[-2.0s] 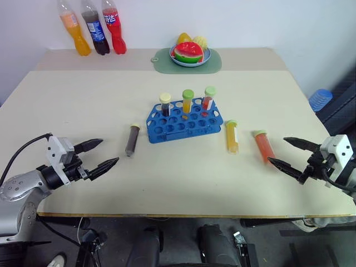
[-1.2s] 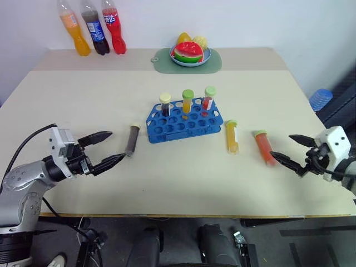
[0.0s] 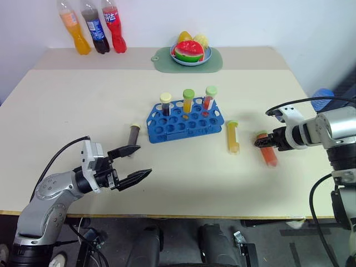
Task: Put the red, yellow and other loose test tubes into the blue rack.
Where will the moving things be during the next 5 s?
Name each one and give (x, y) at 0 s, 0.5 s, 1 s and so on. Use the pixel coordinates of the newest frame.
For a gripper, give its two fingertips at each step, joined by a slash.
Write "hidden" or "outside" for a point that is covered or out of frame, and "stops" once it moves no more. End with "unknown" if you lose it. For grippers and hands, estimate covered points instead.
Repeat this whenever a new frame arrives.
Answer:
red test tube with green cap: (267, 149) (246, 128) (225, 107) (210, 103) (202, 106) (209, 104) (205, 103) (208, 104) (208, 113) stops
left gripper: (141, 146)/(152, 170) (142, 143)/(154, 165) (144, 139)/(156, 160) (142, 138)/(155, 159) (140, 138)/(155, 159) (141, 137)/(156, 157) (141, 136)/(157, 157) (142, 136)/(158, 156) (142, 137)/(158, 157) (144, 139)/(159, 160) (147, 143)/(161, 162)
right gripper: (254, 144)/(259, 142) (236, 122)/(244, 120) (217, 101)/(229, 98) (203, 98)/(216, 95) (195, 101)/(208, 97) (202, 100)/(215, 96) (197, 98)/(211, 95) (201, 100)/(214, 96) (198, 102)/(212, 93) (206, 107)/(218, 99) (213, 121)/(221, 116)

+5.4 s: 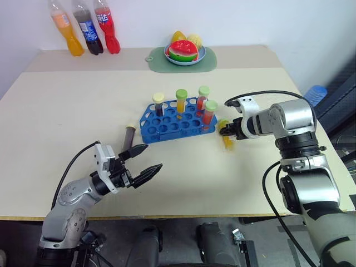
red test tube with green cap: (208, 115) (215, 117) (209, 116) (209, 115) (207, 114) (205, 113) (205, 113) (209, 115) (209, 115) (210, 115) (212, 116)
yellow test tube with green cap: (226, 135) (240, 132) (236, 141) (185, 116) (183, 114) (182, 111) (186, 113) (186, 118) (186, 118) (188, 118) (190, 118)
left gripper: (149, 145)/(162, 164) (149, 144)/(163, 164) (155, 140)/(167, 161) (150, 139)/(164, 159) (146, 140)/(160, 159) (142, 141)/(157, 160) (140, 141)/(155, 160) (107, 119)/(130, 122) (128, 126)/(137, 126) (130, 133)/(137, 134) (132, 141)/(137, 142)
right gripper: (219, 132)/(223, 130) (234, 131)/(238, 129) (227, 138)/(239, 133) (177, 116)/(190, 111) (176, 112)/(189, 109) (175, 109)/(187, 106) (174, 110)/(191, 108) (181, 140)/(195, 120) (204, 162)/(209, 133) (203, 160)/(210, 132) (203, 157)/(211, 131)

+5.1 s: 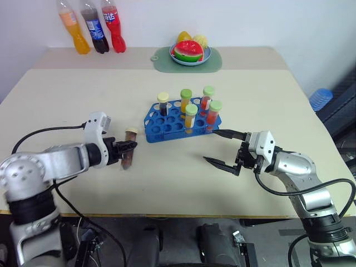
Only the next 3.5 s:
dark test tube with cream cap: (128, 149) (150, 111) (170, 111) (171, 112) (169, 114) (170, 119) (169, 121) (168, 122)
left gripper: (132, 142)/(137, 144) (145, 102)/(159, 106) (165, 104)/(176, 109) (166, 107)/(179, 110) (164, 110)/(176, 112) (159, 117)/(173, 120) (143, 123)/(161, 131) (127, 130)/(149, 142)
right gripper: (203, 156)/(211, 131) (206, 154)/(215, 130) (211, 151)/(222, 127) (212, 149)/(224, 127) (213, 149)/(224, 126) (215, 150)/(227, 127) (221, 151)/(234, 130) (228, 153)/(241, 133)

